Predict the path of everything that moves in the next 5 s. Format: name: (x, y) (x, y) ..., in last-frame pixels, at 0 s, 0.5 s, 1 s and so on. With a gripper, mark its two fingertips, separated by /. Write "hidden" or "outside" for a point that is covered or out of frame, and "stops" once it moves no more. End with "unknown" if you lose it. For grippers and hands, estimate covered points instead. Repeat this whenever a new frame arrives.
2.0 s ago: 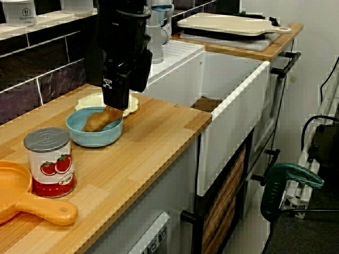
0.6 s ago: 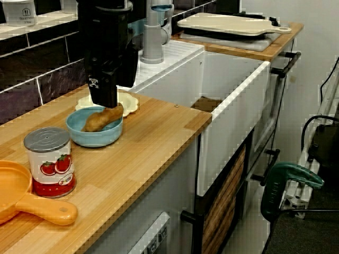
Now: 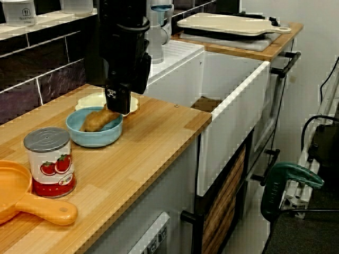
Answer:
light blue bowl: (95, 127) (95, 127) (95, 126) (96, 125) (94, 125) (88, 127) (79, 128) (72, 130) (72, 132) (79, 132) (96, 127)
toy chicken wing: (102, 117) (102, 117) (101, 117) (99, 116) (95, 115) (89, 116) (79, 116) (69, 116) (68, 117) (74, 117) (101, 115)
black robot gripper: (120, 112)/(137, 92) (112, 106)/(129, 86) (108, 104)/(126, 86) (110, 110)/(133, 95) (106, 116)/(133, 103) (91, 123)/(123, 110) (88, 127)/(115, 114) (88, 129)/(108, 117) (89, 126)/(107, 115) (88, 117)/(105, 106) (80, 95)/(102, 87)

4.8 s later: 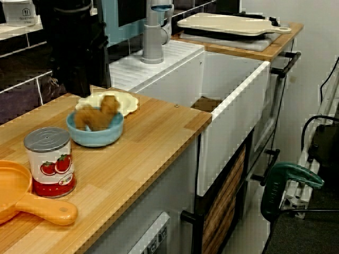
light blue bowl: (95, 127) (98, 127) (98, 127) (98, 127) (98, 127) (98, 127) (98, 127) (98, 127) (101, 126) (105, 124) (109, 122)
toy chicken wing: (97, 114) (106, 115) (108, 115) (108, 115) (108, 115) (108, 115) (108, 115) (108, 115) (111, 114) (115, 113) (120, 112)
tomato can: (51, 162) (51, 162) (51, 162) (51, 162) (51, 162) (51, 163) (49, 163) (48, 164) (50, 166) (53, 169) (56, 171)
black robot gripper: (81, 95)/(102, 87) (80, 94)/(102, 87) (78, 106)/(101, 94) (77, 122)/(101, 102) (80, 132)/(102, 111) (83, 141)/(102, 120) (80, 146)/(100, 125) (77, 151)/(98, 131) (81, 147)/(98, 130) (87, 139)/(99, 128) (93, 132)/(99, 126)

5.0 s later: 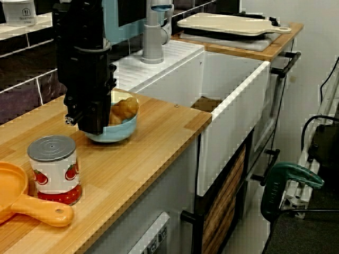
light blue bowl: (109, 122) (114, 102) (119, 83) (132, 78) (149, 88) (159, 100) (161, 105) (162, 109) (163, 113) stops
toy chicken wing: (120, 112) (125, 92) (130, 72) (144, 67) (161, 77) (170, 90) (171, 95) (172, 100) (173, 105) stops
black robot gripper: (93, 132)/(99, 126) (98, 111)/(104, 105) (102, 89)/(109, 84) (116, 83)/(122, 78) (132, 92)/(139, 87) (142, 105)/(149, 100) (144, 111)/(151, 105) (145, 117)/(152, 111) (146, 123)/(154, 116) (127, 123)/(141, 111) (109, 123)/(128, 106)

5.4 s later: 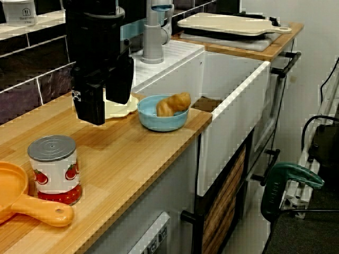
tomato can: (56, 171) (56, 171) (56, 171) (56, 171) (56, 171) (55, 169) (53, 159) (51, 149) (49, 142) stops
black robot gripper: (94, 123)/(118, 102) (94, 129)/(118, 107) (93, 135)/(118, 111) (87, 152)/(114, 127) (76, 176)/(107, 152) (65, 192)/(100, 168) (59, 177)/(92, 151) (52, 161)/(84, 134) (46, 156)/(77, 127) (41, 167)/(72, 133) (36, 177)/(66, 140)

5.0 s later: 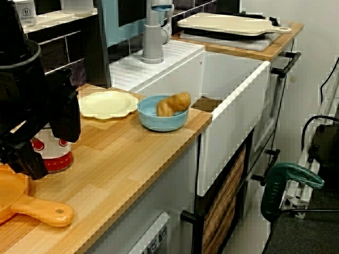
tomato can: (50, 141) (50, 141) (50, 141) (50, 141) (50, 141) (50, 141) (50, 141) (50, 141) (51, 140) (53, 137) (56, 133)
black robot gripper: (36, 177)/(66, 140) (38, 180)/(67, 143) (41, 183)/(68, 146) (41, 183)/(67, 146) (39, 181)/(64, 145) (36, 180)/(61, 145) (30, 176)/(55, 142) (23, 172)/(48, 138) (20, 169)/(44, 136) (26, 167)/(49, 135) (40, 159)/(62, 128)

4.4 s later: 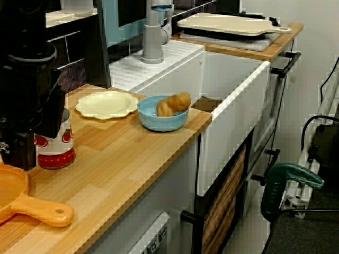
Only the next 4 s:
tomato can: (52, 138) (56, 133) (59, 129) (60, 127) (60, 127) (67, 123) (74, 119) (83, 111) (89, 107)
black robot gripper: (23, 168)/(46, 136) (37, 161)/(59, 130) (51, 153)/(72, 123) (47, 157)/(68, 128) (32, 169)/(53, 139) (39, 160)/(59, 132) (47, 151)/(64, 124) (66, 143)/(82, 117) (77, 138)/(94, 113)

